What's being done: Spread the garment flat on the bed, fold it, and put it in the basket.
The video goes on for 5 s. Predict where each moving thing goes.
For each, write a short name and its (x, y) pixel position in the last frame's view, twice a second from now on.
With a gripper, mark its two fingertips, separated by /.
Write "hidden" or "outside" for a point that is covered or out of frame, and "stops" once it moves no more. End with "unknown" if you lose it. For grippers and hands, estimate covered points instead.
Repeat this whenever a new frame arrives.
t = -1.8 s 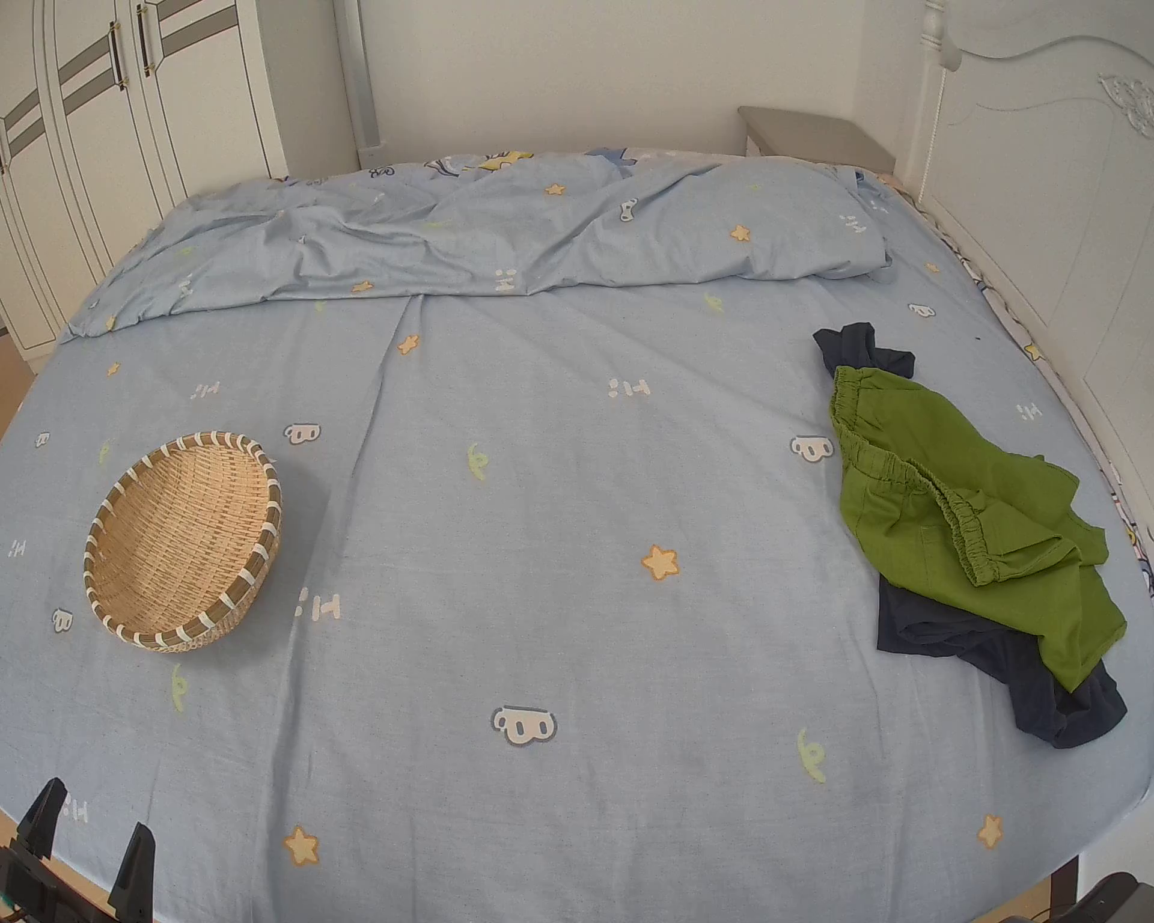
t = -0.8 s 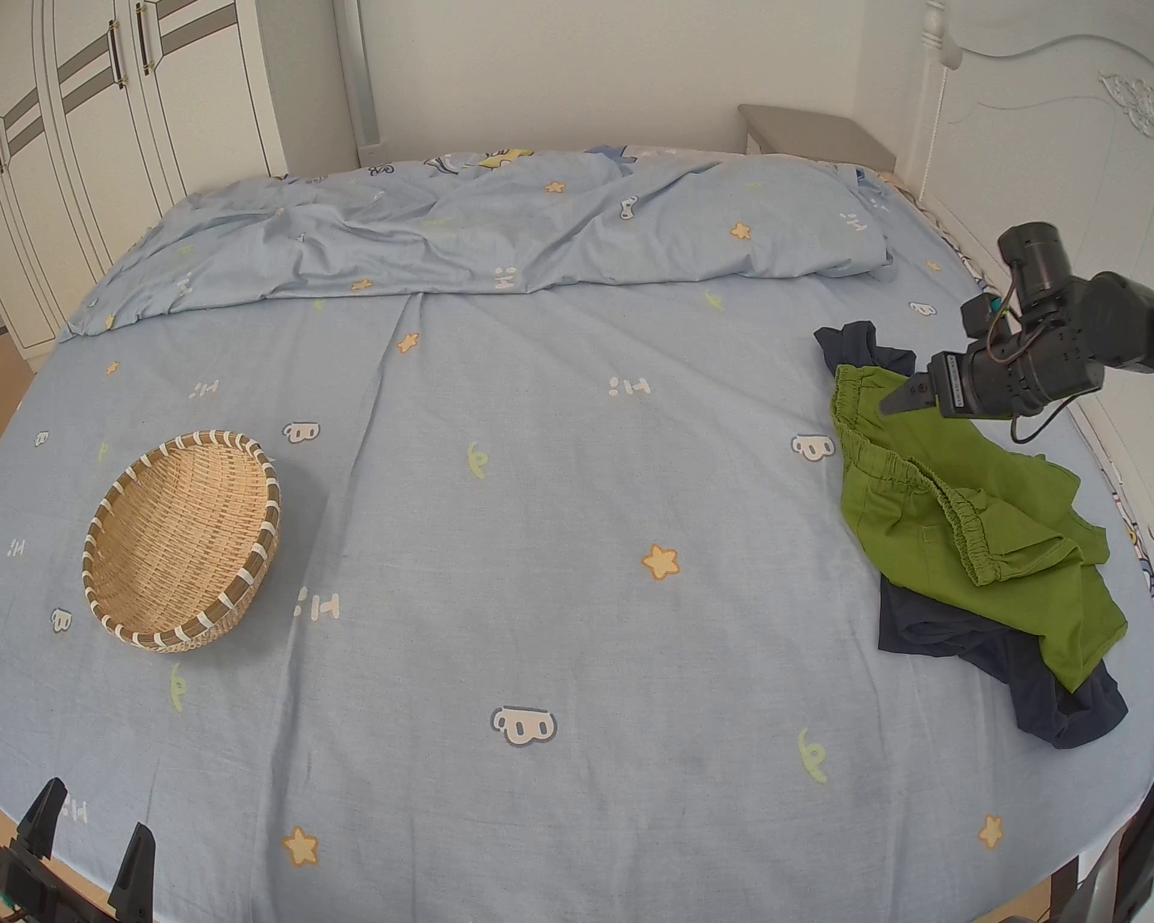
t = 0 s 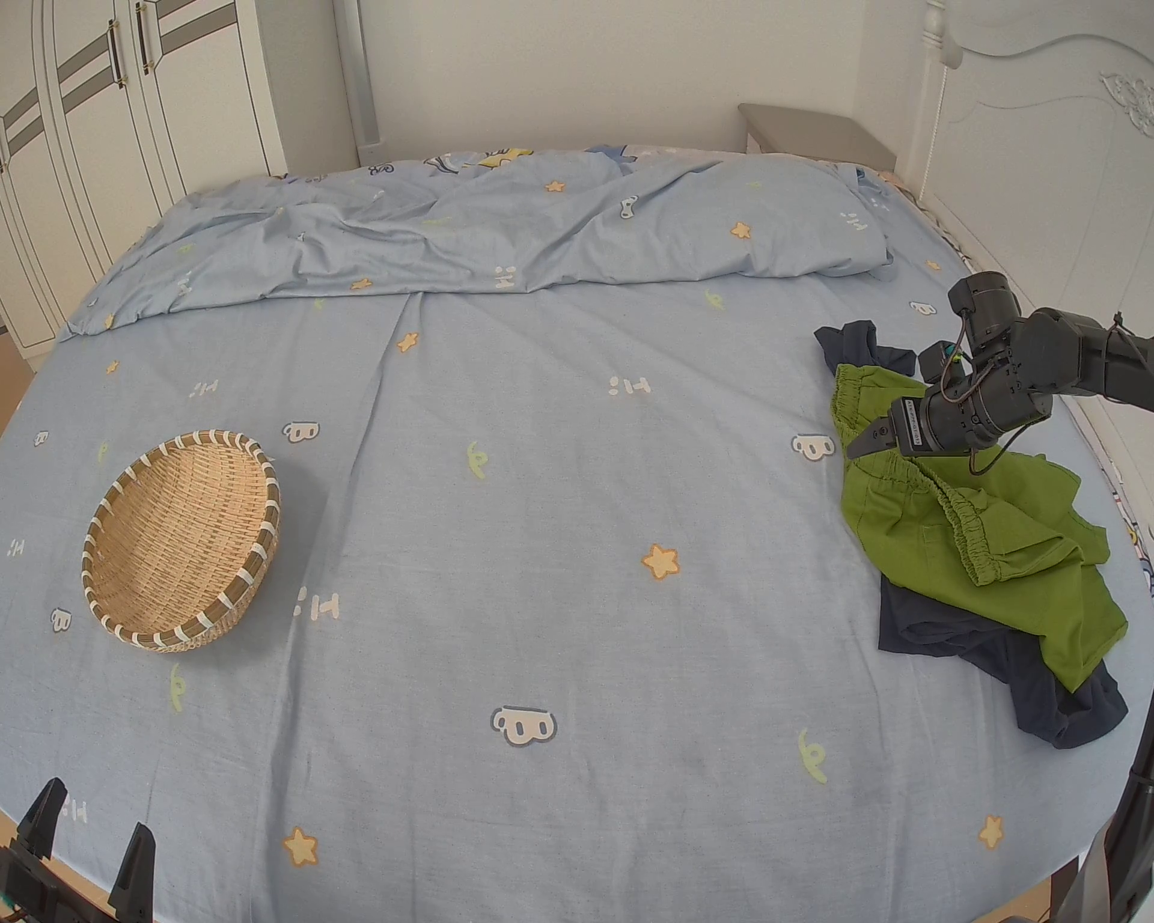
green shorts: (970, 517) (970, 517) (971, 523) (967, 532) (943, 553) (871, 578) (799, 602) (741, 622) stops
robot's left gripper: (56, 775)/(137, 822) (56, 775)/(137, 822) (56, 775)/(137, 822) (56, 775)/(137, 822) (56, 775)/(137, 822) (56, 775)/(137, 822) (56, 775)/(137, 822) (56, 775)/(137, 822) (53, 772)/(135, 821) (51, 710)/(89, 772) (303, 689)/(347, 681)
robot's right gripper: (845, 456)/(907, 453) (842, 456)/(902, 453) (862, 468)/(868, 468) (847, 499)/(853, 502) (774, 475)/(781, 480) (573, 430)/(583, 437) (436, 558)/(525, 587) (505, 489)/(625, 544) (737, 296)/(816, 398) (846, 381)/(896, 456) (878, 465)/(928, 504)

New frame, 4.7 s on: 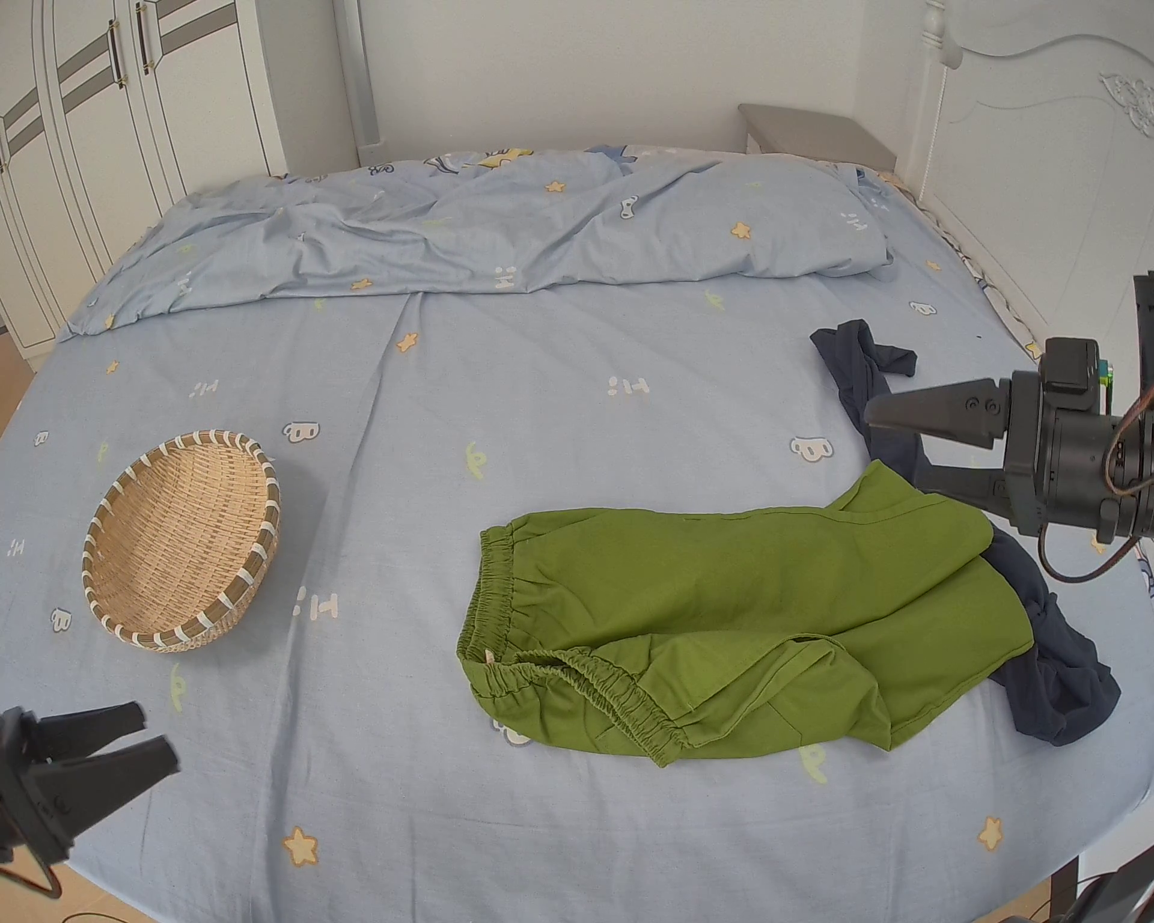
green shorts: (741, 622) (741, 622) (741, 622) (741, 622) (741, 622) (741, 622) (710, 629) (624, 674) (602, 685) stops
robot's left gripper: (133, 699)/(156, 736) (432, 701)/(497, 671) (597, 758)/(672, 706) (600, 726)/(673, 672) (613, 698)/(679, 645) (632, 689)/(639, 683) (486, 688)/(490, 680) (353, 811)/(357, 806) (315, 789)/(318, 784) (307, 765)/(310, 761) (303, 740)/(306, 735)
robot's right gripper: (864, 417)/(913, 476) (886, 483)/(936, 514) (899, 505)/(951, 527) (899, 498)/(951, 521) (898, 501)/(950, 524) (898, 503)/(950, 525) (906, 522)/(956, 543) (925, 624)/(965, 636) (931, 715)/(971, 716) (903, 683)/(942, 673) (874, 728)/(909, 706)

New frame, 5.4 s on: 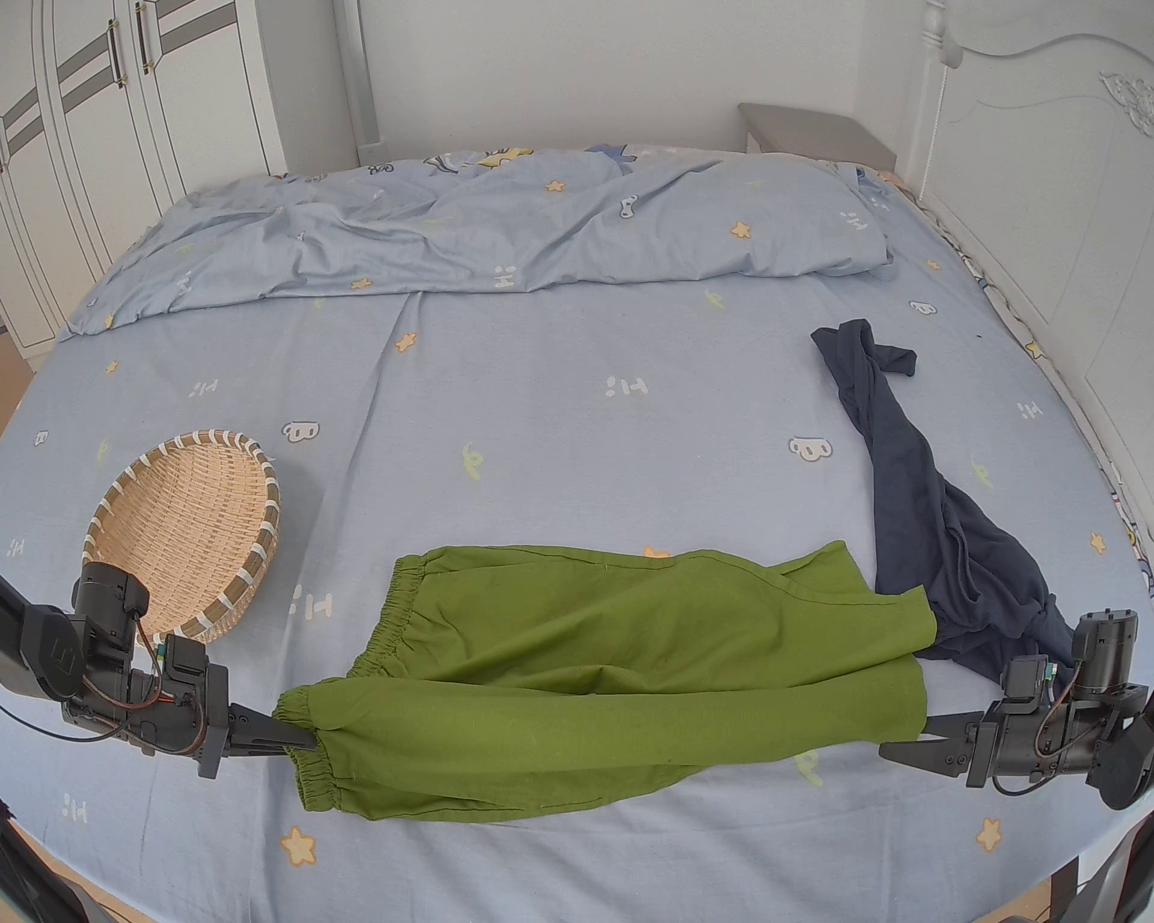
green shorts: (600, 676) (600, 676) (600, 677) (600, 689) (590, 719) (588, 732) (590, 753) (591, 772) (590, 779) stops
robot's left gripper: (304, 738)/(307, 733) (305, 739)/(308, 734) (305, 737)/(308, 732) (294, 734)/(297, 729) (268, 780)/(270, 774) (261, 782)/(265, 778) (278, 828)/(282, 826) (277, 851)/(281, 849) (277, 870)/(282, 869) (258, 874)/(305, 866) (226, 812)/(276, 803)
robot's right gripper: (876, 751)/(904, 726) (859, 746)/(889, 713) (867, 738)/(870, 734) (872, 760)/(874, 758) (891, 796)/(893, 796) (906, 781)/(908, 781) (896, 832)/(899, 832) (890, 861)/(893, 860) (885, 869)/(888, 869) (867, 872)/(905, 863) (885, 823)/(927, 811)

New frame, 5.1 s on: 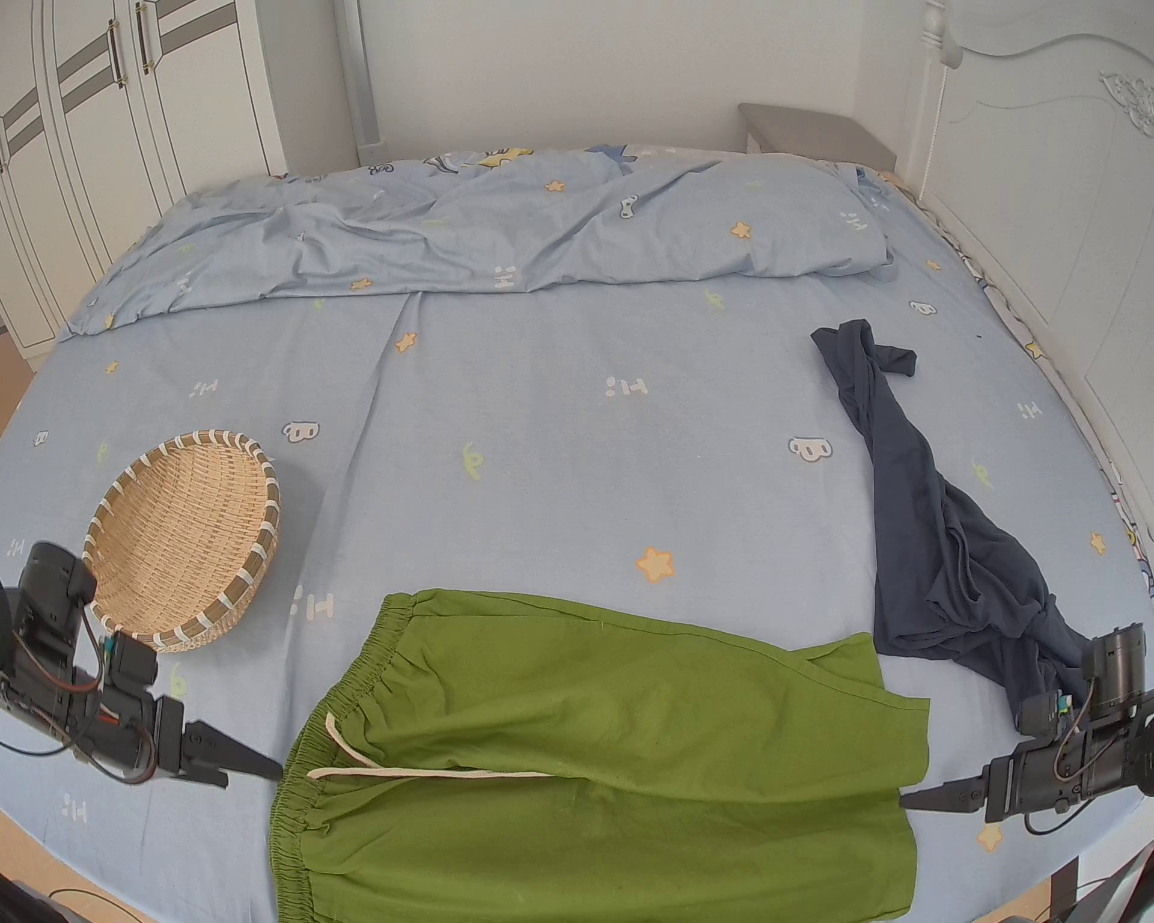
green shorts: (590, 782) (590, 782) (590, 782) (590, 782) (589, 781) (587, 780) (586, 777) (586, 775) (586, 775) (599, 763) (605, 740)
robot's left gripper: (223, 775)/(273, 766) (275, 625)/(329, 607) (357, 603)/(412, 585) (384, 614)/(440, 598) (409, 612)/(415, 610) (400, 609)/(406, 607) (390, 600)/(396, 598) (388, 598)/(394, 596) (387, 598)/(393, 596) (364, 586)/(370, 584) (342, 563)/(348, 561)
robot's right gripper: (897, 804)/(938, 792) (936, 641)/(975, 632) (932, 599)/(971, 589) (934, 593)/(974, 583) (936, 594)/(976, 585) (918, 670)/(956, 662) (882, 703)/(920, 701) (870, 696)/(908, 695) (889, 693)/(892, 693) (901, 619)/(904, 620) (914, 543)/(916, 543)

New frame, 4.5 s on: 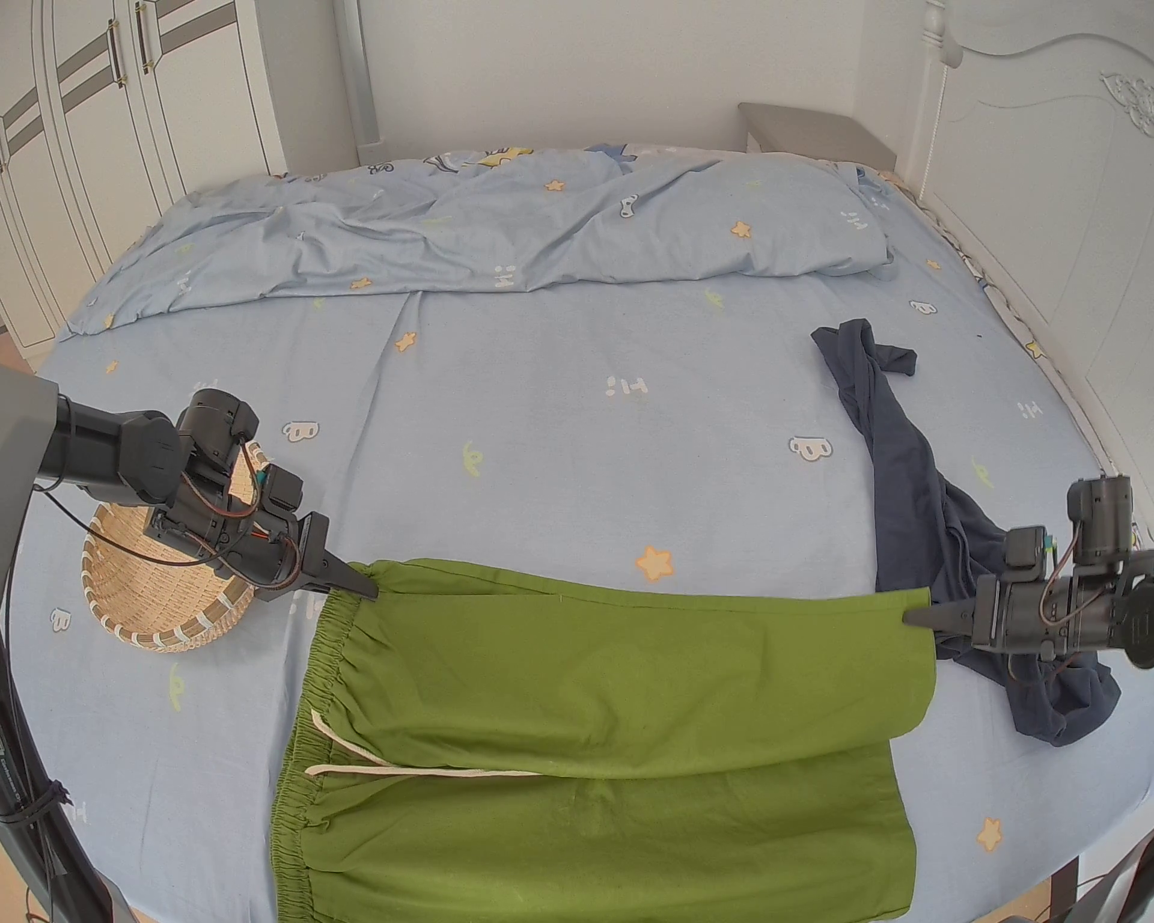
green shorts: (599, 763) (605, 740) (611, 718) (608, 698) (600, 680) (597, 667) (590, 661) (587, 662) (588, 672) stops
robot's left gripper: (364, 586)/(370, 584) (342, 563)/(348, 561) (326, 551)/(332, 549) (317, 526)/(323, 524) (318, 512)/(324, 509) (317, 493)/(323, 491) (323, 475)/(329, 472) (326, 471)/(331, 468) (319, 471)/(364, 448) (321, 449)/(365, 413) (271, 546)/(317, 501)
robot's right gripper: (901, 619)/(904, 620) (914, 543)/(916, 543) (955, 556)/(957, 555) (896, 465)/(899, 466) (861, 411)/(864, 412) (829, 394)/(832, 395) (803, 394)/(806, 395) (794, 409)/(797, 410) (768, 408)/(817, 423) (809, 428)/(858, 451) (875, 561)/(921, 578)

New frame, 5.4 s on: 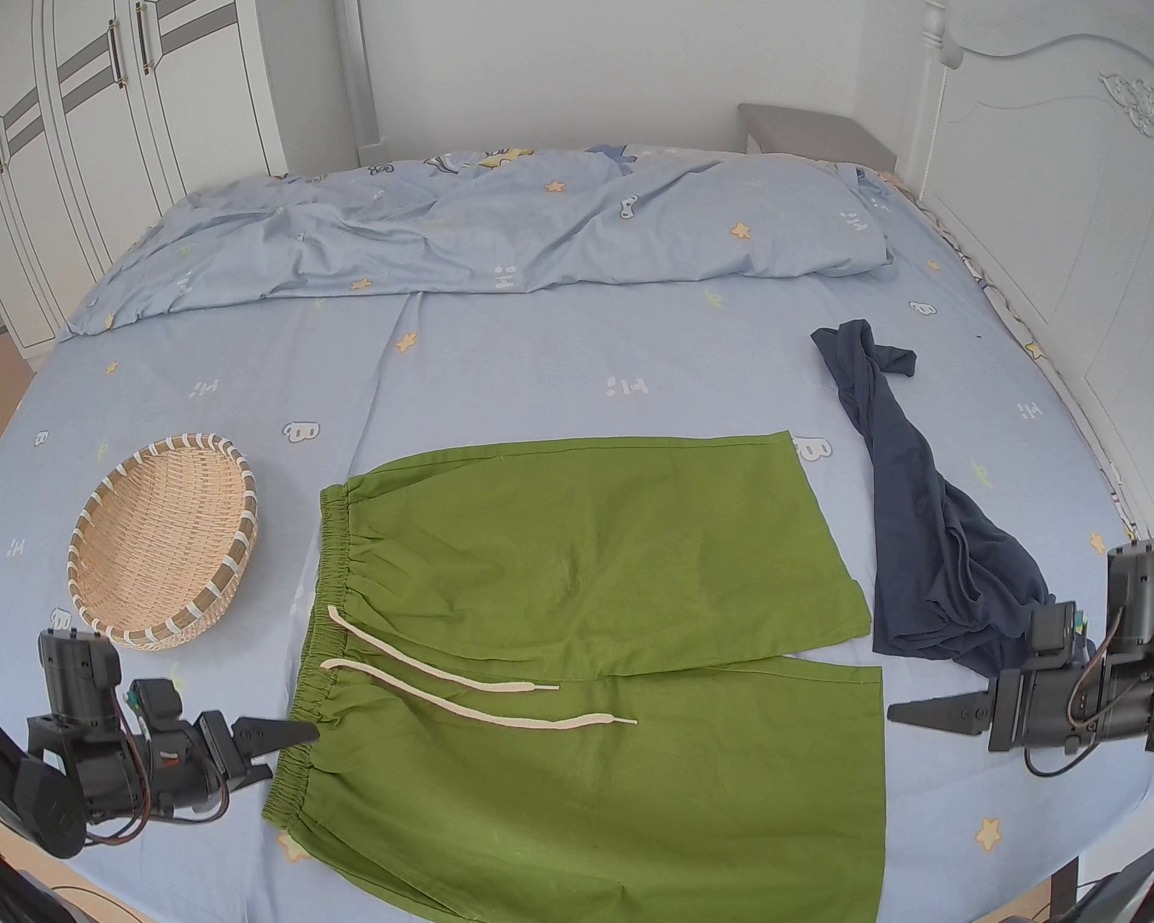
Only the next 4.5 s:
robot's left gripper: (265, 760)/(308, 722) (253, 809)/(299, 782) (270, 815)/(316, 789) (278, 808)/(323, 781) (291, 808)/(296, 804) (283, 798)/(288, 795) (282, 789)/(287, 786) (282, 780)/(287, 777) stops
robot's right gripper: (885, 714)/(927, 707) (878, 760)/(918, 739) (877, 765)/(917, 743) (877, 764)/(917, 743) (876, 795)/(917, 772) (880, 909)/(924, 874) outside/(887, 912) outside outside/(850, 922) outside

